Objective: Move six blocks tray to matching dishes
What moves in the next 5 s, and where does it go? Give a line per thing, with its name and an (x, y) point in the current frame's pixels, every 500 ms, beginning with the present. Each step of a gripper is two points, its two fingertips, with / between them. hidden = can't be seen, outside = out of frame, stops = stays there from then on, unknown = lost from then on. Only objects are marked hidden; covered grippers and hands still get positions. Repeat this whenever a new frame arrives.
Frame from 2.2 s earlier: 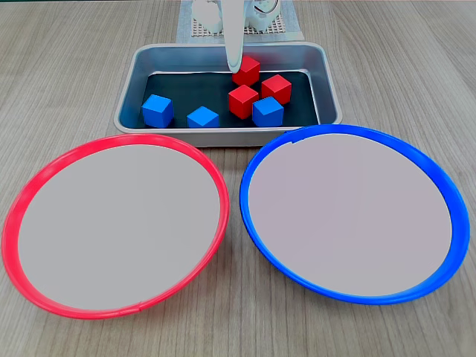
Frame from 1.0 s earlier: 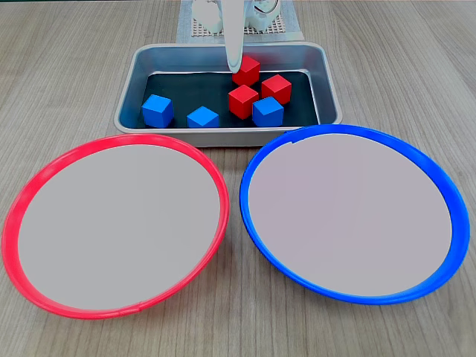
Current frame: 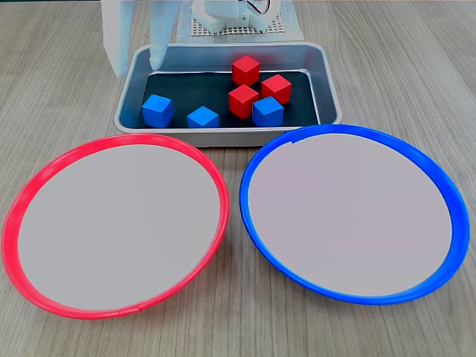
blue cube: (158, 112) (174, 95) (200, 68) (320, 184) (375, 246) (350, 234) (350, 234) (350, 234) (346, 241) (340, 249) (338, 253)
blue cube: (203, 122) (203, 122) (203, 122) (203, 122) (203, 122) (203, 122) (200, 120) (240, 67) (290, 118) (340, 197) (360, 229)
red cube: (243, 102) (243, 102) (243, 102) (243, 102) (243, 102) (243, 102) (243, 102) (252, 96) stops
white robot gripper: (121, 78)/(155, 70) (159, 93)/(177, 80) (203, 80)/(199, 68) (290, 141)/(279, 120) (293, 128)/(283, 108) (220, 80)/(205, 68) (213, 126)/(187, 111) (254, 77)/(228, 60) (280, 90)/(263, 73) (300, 122)/(295, 106) (283, 116)/(280, 100)

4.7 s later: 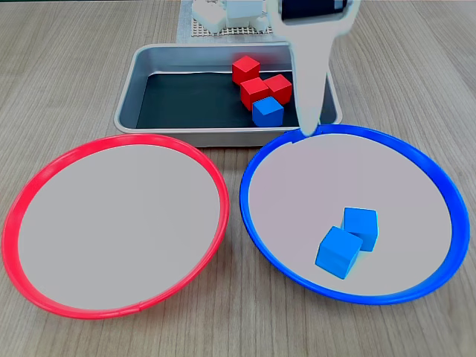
blue cube: (268, 114) (268, 114) (268, 114) (280, 96) (299, 89) (312, 171) (320, 220) stops
red cube: (277, 90) (277, 90) (277, 90) (279, 90) (280, 90) (280, 90) (280, 90) (279, 90) (265, 80) (214, 77) (156, 215)
white robot gripper: (308, 135)/(308, 119) (266, 103)/(261, 87) (266, 111)/(253, 93) (282, 100)/(266, 84) (292, 75)/(279, 62) (269, 65)/(263, 55) (260, 61)/(251, 52) (296, 82)/(266, 68) (275, 82)/(254, 69) (219, 62)/(207, 47) (152, 124)/(154, 104)

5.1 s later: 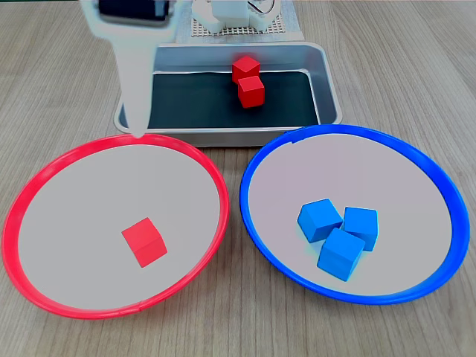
red cube: (144, 242) (144, 242) (144, 242) (144, 242) (144, 242) (144, 248) (144, 256) stops
red cube: (251, 92) (251, 92) (251, 92) (252, 89) (201, 89) (135, 145) (151, 227) stops
red cube: (245, 71) (245, 71) (245, 71) (251, 70) (255, 69) (255, 69) (255, 69) (255, 69) (255, 69) (248, 77) (198, 109)
white robot gripper: (138, 137)/(143, 115) (229, 80)/(216, 60) (252, 109)/(233, 86) (260, 103)/(243, 80) (212, 102)/(206, 84) (139, 116)/(145, 101) (187, 97)/(176, 82) (250, 50)/(220, 47) (265, 64)/(232, 61) (263, 77)/(232, 74) (218, 111)/(186, 103)

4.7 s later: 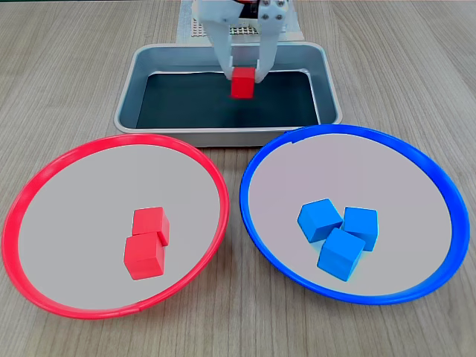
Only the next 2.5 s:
red cube: (242, 83) (169, 127) (125, 164) (127, 190) (128, 210) (128, 210)
white robot gripper: (258, 83)/(230, 80) (191, 130)/(157, 118) (150, 159)/(114, 141) outside outside (236, 71)/(236, 73)

